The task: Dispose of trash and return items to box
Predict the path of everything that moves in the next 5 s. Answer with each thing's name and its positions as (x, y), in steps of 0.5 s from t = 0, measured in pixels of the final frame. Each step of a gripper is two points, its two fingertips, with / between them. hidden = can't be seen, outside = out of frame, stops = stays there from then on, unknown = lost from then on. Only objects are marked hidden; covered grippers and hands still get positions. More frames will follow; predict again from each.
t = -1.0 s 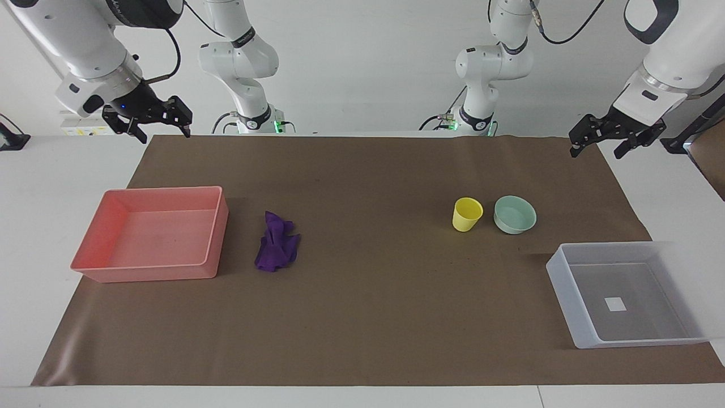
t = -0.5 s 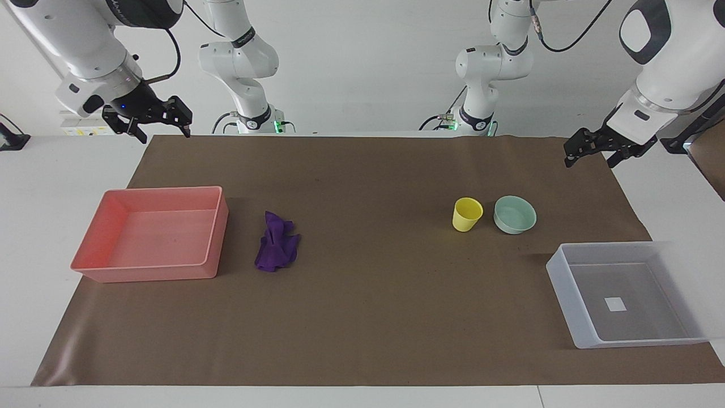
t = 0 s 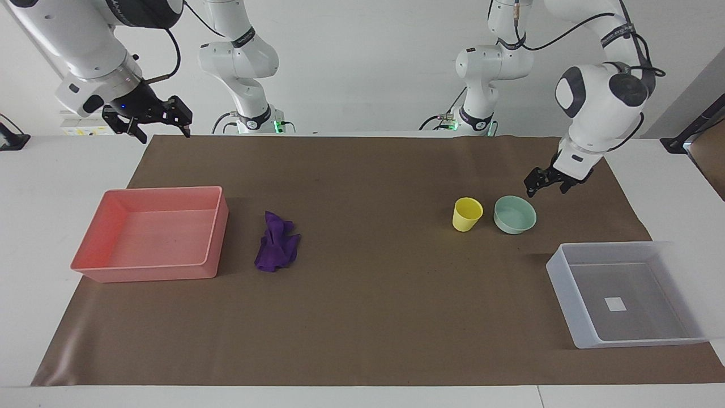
green bowl: (514, 214) (514, 214) (514, 214) (544, 225) (600, 264) (608, 296) (607, 302) stops
purple cloth: (276, 243) (276, 243) (276, 243) (276, 243) (276, 246) (270, 246) (237, 223) (173, 199) (160, 208) (177, 232) (180, 233)
robot's left gripper: (530, 196)/(561, 192) (519, 216)/(536, 213) (528, 216)/(529, 216) (560, 204)/(561, 204) (623, 248)/(624, 248) (623, 291)/(624, 290) (627, 293)/(636, 290) (591, 241)/(623, 238) (472, 205)/(502, 204) (466, 207)/(492, 205) (481, 220)/(492, 219)
robot's right gripper: (146, 139)/(187, 135) (155, 145)/(196, 140) (205, 185)/(244, 181) (248, 227)/(282, 223) (257, 241)/(281, 239) (265, 240)/(268, 239) (234, 213)/(237, 213) (156, 185)/(159, 185) (156, 203)/(159, 202) (167, 227)/(176, 227) (146, 220)/(181, 217)

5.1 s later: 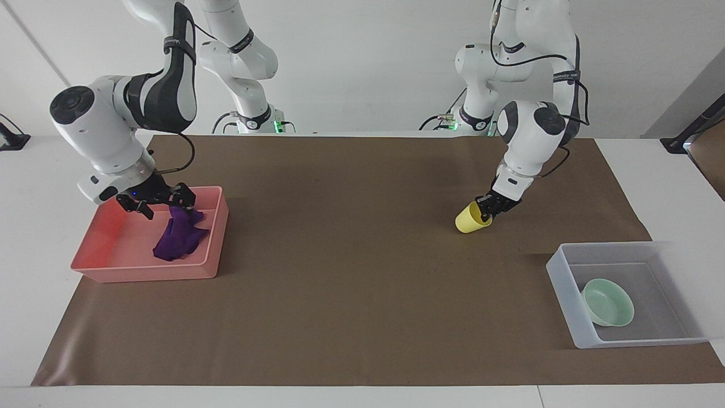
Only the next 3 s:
yellow cup: (473, 216) (520, 210) (625, 259) (613, 294) stops
robot's left gripper: (484, 221)/(490, 220) (534, 208)/(535, 208) (642, 252)/(643, 252) (624, 293)/(628, 291) (618, 272)/(643, 262) (579, 190)/(611, 184) (562, 166)/(599, 164)
robot's right gripper: (152, 216)/(188, 213) (156, 189)/(196, 185) (163, 150)/(204, 145) stops

